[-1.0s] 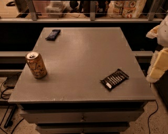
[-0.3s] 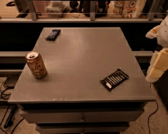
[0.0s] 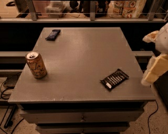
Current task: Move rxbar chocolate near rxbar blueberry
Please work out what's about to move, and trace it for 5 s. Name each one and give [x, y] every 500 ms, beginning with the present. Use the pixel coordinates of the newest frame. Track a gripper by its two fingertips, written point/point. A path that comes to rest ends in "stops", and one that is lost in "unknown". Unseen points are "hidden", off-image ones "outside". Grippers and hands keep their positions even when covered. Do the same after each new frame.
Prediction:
black rxbar chocolate bar: [115, 80] [115, 80] [115, 80] [115, 80] [115, 80] [115, 80] [115, 80] [115, 80] [114, 79] [110, 79] [107, 77]
robot gripper: [144, 40]/[144, 83] [138, 43]/[136, 85] [137, 43]/[133, 85] [131, 50]/[124, 87] [124, 56]/[114, 90] [119, 61]/[109, 93] [119, 64]/[109, 93] [119, 67]/[108, 93] [117, 69]/[109, 90] [115, 71]/[109, 86] [112, 69]/[107, 82]

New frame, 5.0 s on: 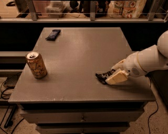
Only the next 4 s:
black rxbar chocolate bar: [107, 77] [103, 67] [97, 56] [90, 45] [86, 41] [75, 38] [65, 36] [61, 35] [59, 35]
robot gripper: [112, 69]/[107, 82] [108, 58]/[107, 63] [103, 45]/[102, 48] [96, 34]/[96, 37] [92, 31]/[92, 33] [81, 29]/[80, 31] [71, 28]/[71, 30] [67, 27]/[66, 29] [65, 27]/[64, 29]

